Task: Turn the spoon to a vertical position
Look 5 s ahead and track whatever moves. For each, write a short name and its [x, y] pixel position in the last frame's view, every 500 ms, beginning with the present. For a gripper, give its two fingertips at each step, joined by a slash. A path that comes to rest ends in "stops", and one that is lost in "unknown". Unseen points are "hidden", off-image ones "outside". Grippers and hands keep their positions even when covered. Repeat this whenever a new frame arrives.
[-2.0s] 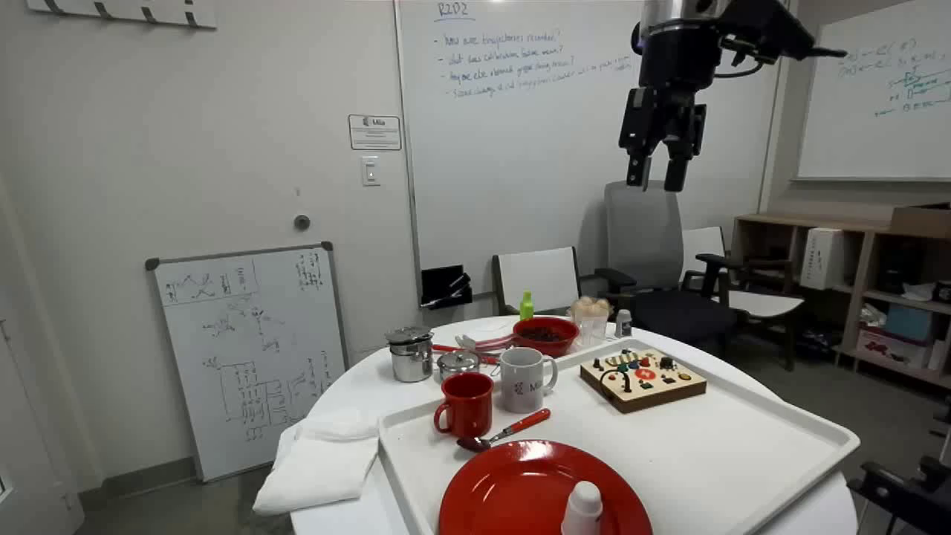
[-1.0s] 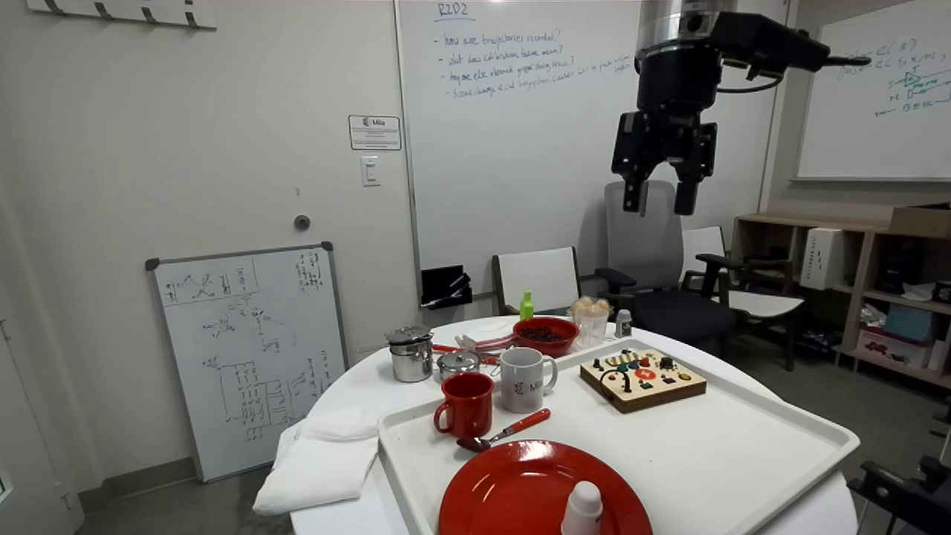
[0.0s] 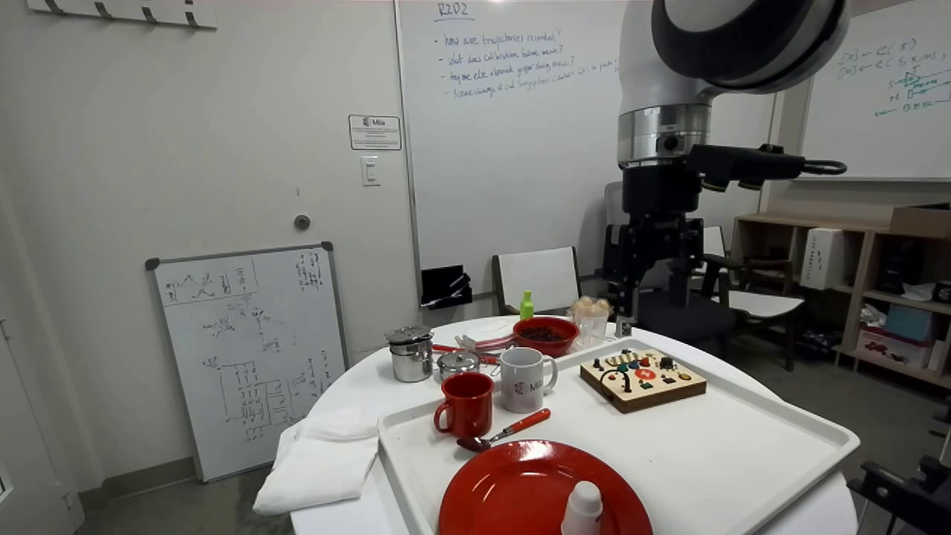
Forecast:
gripper: [673, 307]/[627, 321] [669, 306]/[623, 320] [612, 313]/[585, 329] [595, 318]/[578, 337] [582, 319]/[578, 338] [568, 325]/[587, 341] [540, 361]/[573, 374] [536, 364]/[571, 376] [515, 357]/[553, 374] [510, 371]/[551, 388] [503, 382]/[543, 397]

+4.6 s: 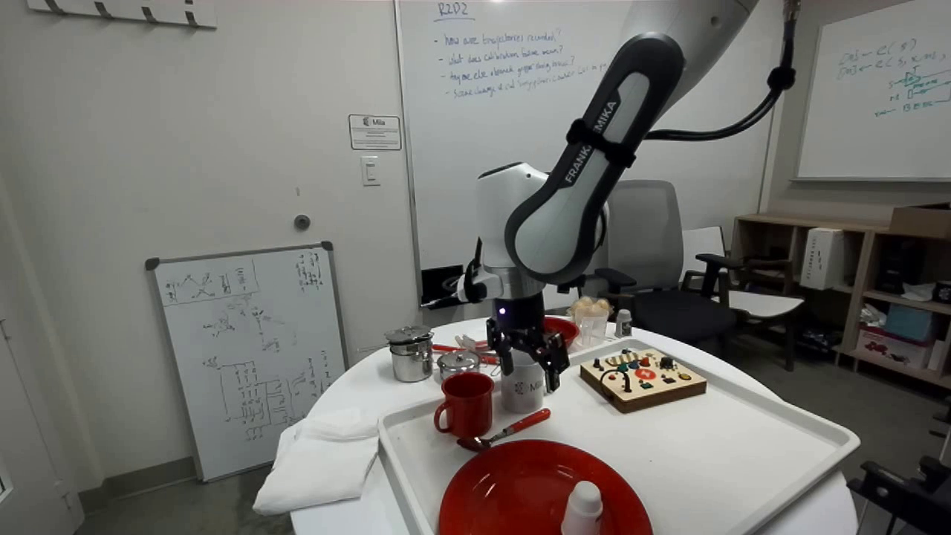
gripper: [509, 374]/[550, 390] [502, 383]/[542, 398] [504, 389]/[545, 404] [503, 399]/[544, 415] [499, 399]/[539, 415] [499, 397]/[538, 414] [498, 393]/[536, 412] [504, 406]/[541, 425] [512, 420]/[540, 434] [519, 423]/[526, 426] [519, 422]/[526, 426]

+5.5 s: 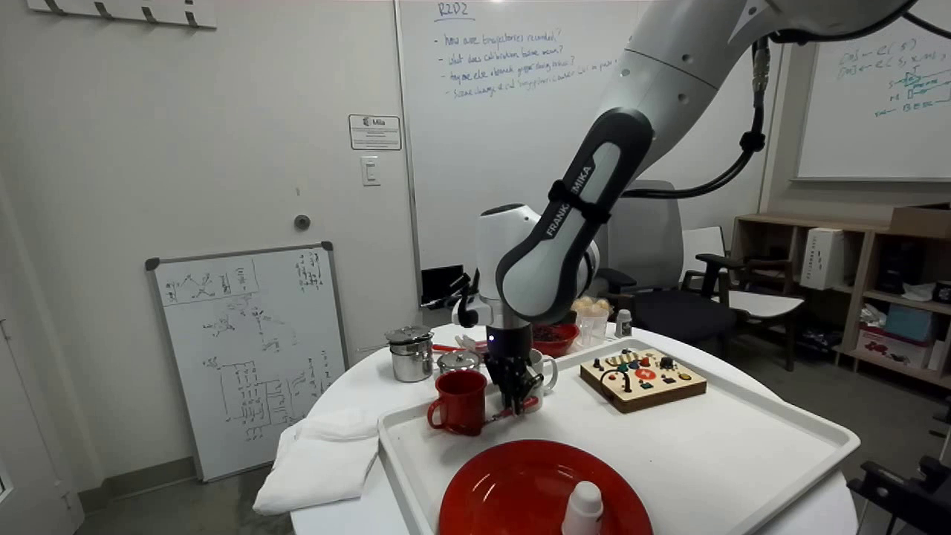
red-handled spoon: [498, 416] [498, 392] [533, 396] [558, 398] [577, 400] [599, 408] [619, 423] [618, 421] [620, 435] stops
gripper: [509, 409]/[515, 414] [514, 385]/[520, 390] [551, 387]/[556, 393] [584, 398]/[589, 405] [591, 398]/[595, 404] [630, 413]/[632, 420] [643, 432]/[641, 439] [637, 431]/[633, 437] [639, 446]/[634, 451] [640, 437]/[621, 455] [634, 416]/[606, 443]

